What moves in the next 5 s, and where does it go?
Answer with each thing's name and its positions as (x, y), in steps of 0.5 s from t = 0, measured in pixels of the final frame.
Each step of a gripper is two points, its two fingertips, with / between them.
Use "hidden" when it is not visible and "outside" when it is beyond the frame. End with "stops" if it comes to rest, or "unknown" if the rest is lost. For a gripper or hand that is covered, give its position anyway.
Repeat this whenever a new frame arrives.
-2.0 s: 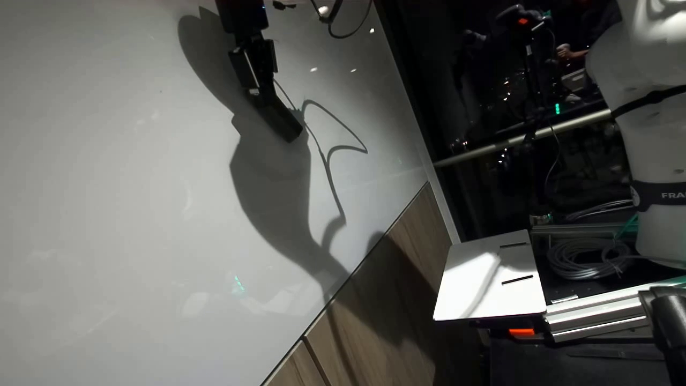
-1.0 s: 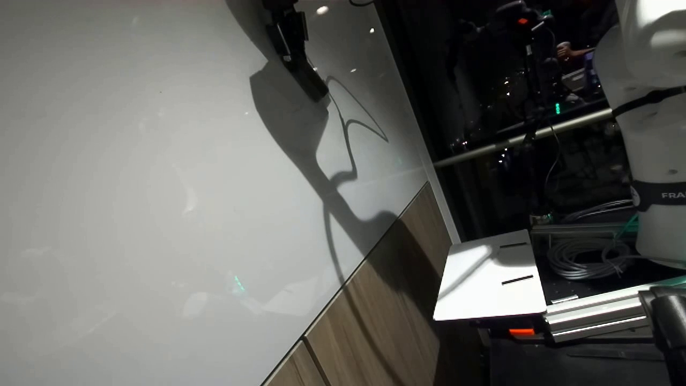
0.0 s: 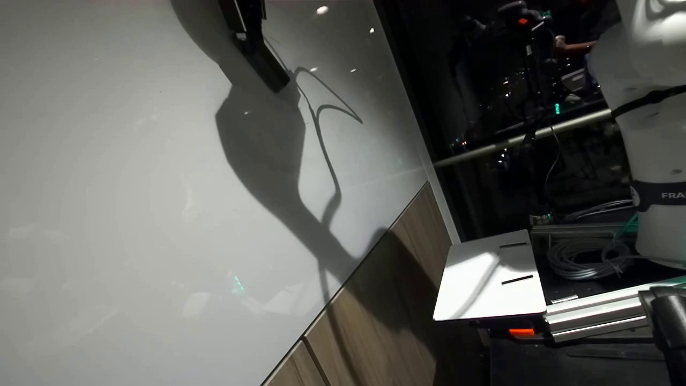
black whiteboard eraser: (265, 64) (267, 49) (287, 44) (310, 60) (314, 94) (310, 123) (309, 125) (307, 123) (304, 123) (301, 125) (297, 127)
gripper: (260, 46)/(252, 53) (260, 31)/(251, 38) (282, 27)/(273, 34) (307, 45)/(299, 51) (310, 79)/(303, 87) (306, 109)/(299, 118) (306, 109)/(299, 118) (305, 104)/(299, 113) (289, 110)/(282, 120) (279, 114)/(273, 124) (294, 109)/(287, 118)

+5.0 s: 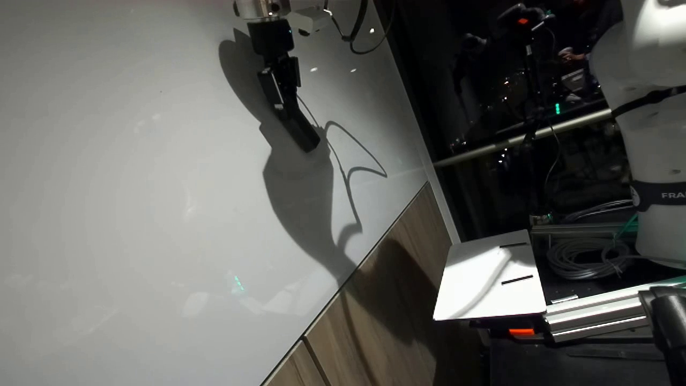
black whiteboard eraser: (297, 127) (344, 151) (392, 176) (437, 201) (482, 232) (499, 250) (492, 252) (482, 249) (468, 245) stops
gripper: (294, 109)/(287, 118) (342, 139)/(337, 150) (383, 163)/(379, 175) (429, 185)/(426, 198) (478, 219)/(477, 234) (482, 238)/(485, 254) (476, 238)/(479, 254) (466, 234)/(468, 250) (453, 229)/(453, 245) stops

